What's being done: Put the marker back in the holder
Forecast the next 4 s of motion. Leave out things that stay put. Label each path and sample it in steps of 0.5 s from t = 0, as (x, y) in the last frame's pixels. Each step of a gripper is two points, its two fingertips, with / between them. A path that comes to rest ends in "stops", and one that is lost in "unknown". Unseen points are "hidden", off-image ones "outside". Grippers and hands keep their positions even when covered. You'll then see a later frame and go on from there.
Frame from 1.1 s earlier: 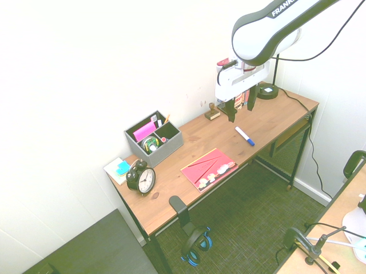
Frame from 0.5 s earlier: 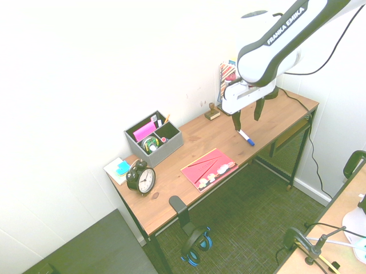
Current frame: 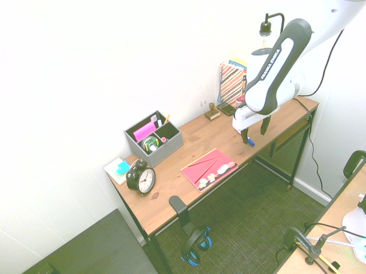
white marker with blue cap: (245, 136) (245, 136) (241, 135) (231, 130) (221, 125) (193, 118) (171, 128) (171, 133) (169, 140)
robot gripper: (246, 144)/(262, 135) (242, 146)/(257, 138) (238, 142)/(249, 137) (229, 136)/(237, 132) (221, 129)/(226, 127) (191, 120)/(196, 120) (168, 129)/(173, 130) (169, 132)/(174, 133) (166, 131)/(177, 135)

